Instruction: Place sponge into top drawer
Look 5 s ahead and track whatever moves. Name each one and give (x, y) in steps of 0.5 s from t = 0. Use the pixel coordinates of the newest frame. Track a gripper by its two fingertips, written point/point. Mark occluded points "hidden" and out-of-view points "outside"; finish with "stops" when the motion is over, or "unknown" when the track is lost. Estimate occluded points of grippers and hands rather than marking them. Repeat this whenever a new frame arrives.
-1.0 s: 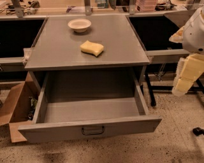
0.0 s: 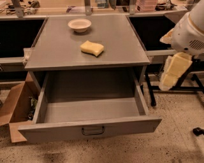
robot gripper with yellow fingers: (163, 89)/(160, 40) (151, 83)/(152, 40) (140, 77)/(143, 40) (127, 71)/(135, 40) (114, 66)/(125, 39) (100, 60)/(116, 39) (94, 58)/(110, 39) (91, 57)/(107, 40) (90, 55)/(101, 43) (88, 54)/(96, 44) (89, 54)/(95, 45)

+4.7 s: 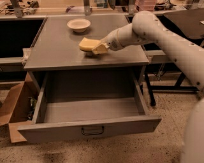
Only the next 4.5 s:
yellow sponge: (91, 46) (92, 47) (91, 52) (90, 63) (91, 81) (97, 96) (101, 96) (105, 96) (110, 100) (113, 103)
robot gripper with yellow fingers: (87, 54)/(94, 44) (90, 54)/(95, 45) (91, 59)/(95, 50) (91, 69)/(94, 59) (92, 88)/(95, 77) (98, 102)/(101, 91) (102, 103)/(105, 92) (105, 102)/(109, 90) (107, 106)/(114, 87) (108, 109)/(117, 85)

